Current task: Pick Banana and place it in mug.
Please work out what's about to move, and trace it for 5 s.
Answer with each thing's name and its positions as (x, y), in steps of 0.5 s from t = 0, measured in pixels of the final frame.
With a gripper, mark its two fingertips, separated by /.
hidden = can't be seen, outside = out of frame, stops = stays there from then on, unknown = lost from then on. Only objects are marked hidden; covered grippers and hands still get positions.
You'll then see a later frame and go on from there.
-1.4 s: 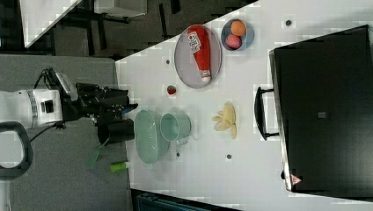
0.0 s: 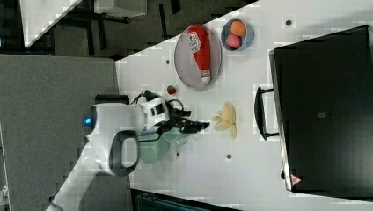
yellow peeled toy banana: (227, 119) (227, 119) (229, 115) (231, 110) stops
black robot gripper: (209, 125)/(191, 113) (220, 120)/(211, 118) (227, 122)/(220, 120) (234, 125)/(226, 123) (211, 118)/(204, 118) (168, 112)/(162, 113) (131, 126)/(125, 127) (132, 135)/(127, 134) (152, 138)/(145, 134) (158, 138)/(148, 132) (144, 134)/(136, 122)

